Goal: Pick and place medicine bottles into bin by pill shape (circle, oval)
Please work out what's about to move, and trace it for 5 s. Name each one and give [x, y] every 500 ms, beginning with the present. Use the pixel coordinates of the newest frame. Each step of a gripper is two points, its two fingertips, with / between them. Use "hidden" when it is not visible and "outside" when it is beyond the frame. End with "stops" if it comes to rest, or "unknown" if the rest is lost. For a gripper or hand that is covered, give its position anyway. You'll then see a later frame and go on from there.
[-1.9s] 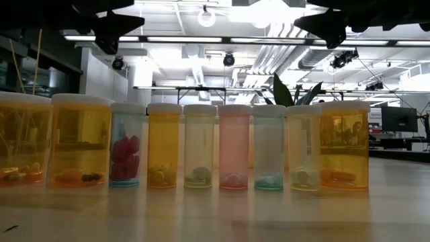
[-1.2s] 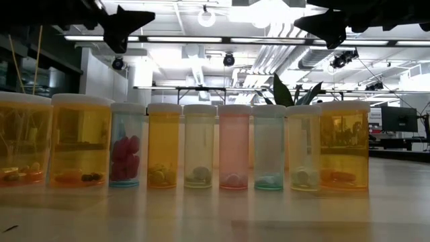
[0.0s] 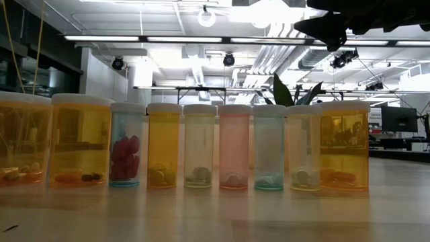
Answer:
wide amber bottle with mixed pills: [19, 138] [19, 138] [19, 138] [19, 138] [19, 138] [20, 138] [48, 126] [111, 94] [175, 62] hidden hidden
robot's left gripper: outside outside [100, 71]/[56, 29] [86, 81]/[34, 40] [86, 108]/[34, 87] [86, 111]/[35, 100] [85, 108]/[50, 101] [81, 68]/[54, 57] [176, 28]/[173, 22] [229, 95]/[231, 93] [232, 115]/[236, 115]

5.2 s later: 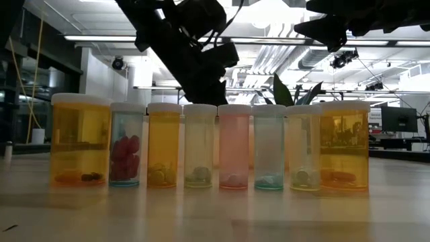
robot's left gripper: [231, 115]/[236, 115] [230, 116]/[234, 116] [230, 115]/[236, 115] [205, 73]/[210, 66] [167, 17]/outside [156, 12]/outside stops
robot's right gripper: [304, 8]/[293, 28] [304, 8]/[293, 28] [304, 8]/[293, 28] [304, 9]/[293, 29] [304, 9]/[293, 29] [304, 7]/[293, 27] outside/[297, 23] [348, 44]/[313, 71] [349, 99]/[318, 115] [353, 110]/[322, 121] [343, 111]/[314, 120]

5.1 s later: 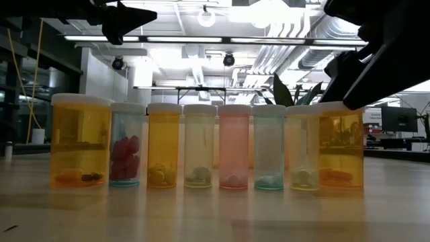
wide amber bottle with orange pills: [337, 145] [329, 145] [322, 145] [320, 145] [318, 145] [286, 103] [239, 85] hidden hidden hidden hidden
robot's right gripper: [338, 110]/[311, 119] [321, 110]/[301, 119] [310, 112]/[296, 119] [319, 120]/[302, 125] [317, 120]/[302, 125] [290, 52]/[277, 64] [238, 77]/[239, 80] [240, 113]/[242, 114] [240, 113]/[243, 114] [247, 87]/[247, 90] [277, 2]/[272, 25]

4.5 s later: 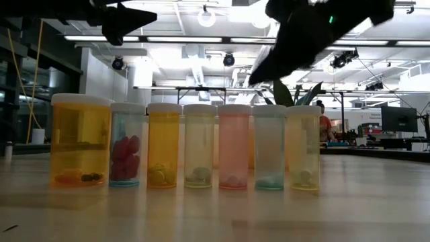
robot's left gripper: [156, 15]/outside [156, 15]/outside [156, 15]/outside [156, 14]/outside [160, 5]/outside [139, 11]/outside [119, 69]/[79, 41] [128, 86]/[95, 65] [135, 89]/[103, 69] [138, 89]/[107, 66] [138, 89]/[105, 64]
robot's right gripper: [248, 80]/[248, 84] outside/[272, 21] outside/[255, 12] outside/[255, 10] outside/[254, 11] outside/[254, 15] stops

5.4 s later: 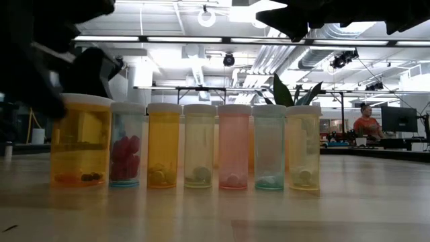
wide amber bottle with orange and dark pills: [81, 140] [81, 140] [81, 140] [91, 134] [142, 107] [193, 79] hidden hidden hidden hidden hidden
robot's left gripper: [137, 110]/[104, 99] [146, 104]/[113, 97] [140, 107]/[106, 100] [135, 105]/[112, 100] [140, 43]/[130, 38] [195, 68]/[199, 66] [210, 102]/[217, 101] [207, 120]/[214, 119] [208, 120]/[215, 119] [211, 117]/[219, 115] [208, 112]/[219, 110]

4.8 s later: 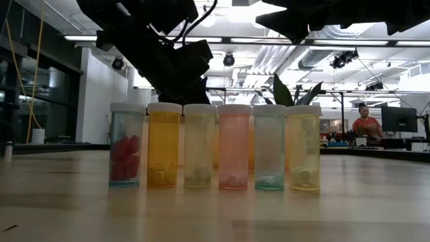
narrow pale yellow bottle with round pills: [304, 148] [304, 148] [304, 148] [304, 148] [304, 148] [304, 148] [304, 148] [304, 148] [306, 143] [313, 130] [293, 90]
robot's left gripper: [210, 117]/[221, 115] [190, 65]/[201, 59] outside [155, 14]/outside stops
robot's right gripper: [260, 0]/[254, 19] [260, 3]/[255, 22] [260, 2]/[255, 21] [260, 1]/[255, 21] outside/[263, 17] [311, 78]/[286, 97] [304, 109]/[279, 124] [305, 109]/[280, 124] [299, 113]/[285, 122] [298, 119]/[288, 123] [312, 24]/[301, 35]

